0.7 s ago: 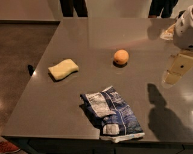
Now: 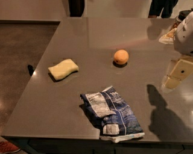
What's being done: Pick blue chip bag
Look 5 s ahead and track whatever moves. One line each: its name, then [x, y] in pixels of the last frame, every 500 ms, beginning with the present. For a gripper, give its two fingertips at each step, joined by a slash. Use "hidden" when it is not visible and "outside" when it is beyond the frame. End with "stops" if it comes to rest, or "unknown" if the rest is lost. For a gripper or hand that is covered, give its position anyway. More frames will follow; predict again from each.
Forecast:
blue chip bag: [112, 115] [112, 115] [112, 115] [112, 115] [112, 115] [102, 119] [100, 121] [101, 120] [104, 113] [110, 112] [124, 120]
robot gripper: [159, 41]/[163, 91] [155, 55]/[163, 105] [149, 69]/[161, 119] [134, 81]/[149, 134] [119, 93]/[138, 149] [113, 102]/[124, 140] [112, 103]/[118, 123] [113, 98]/[115, 103] [112, 86]/[114, 90] [111, 77]/[113, 81] [110, 72]/[111, 76]

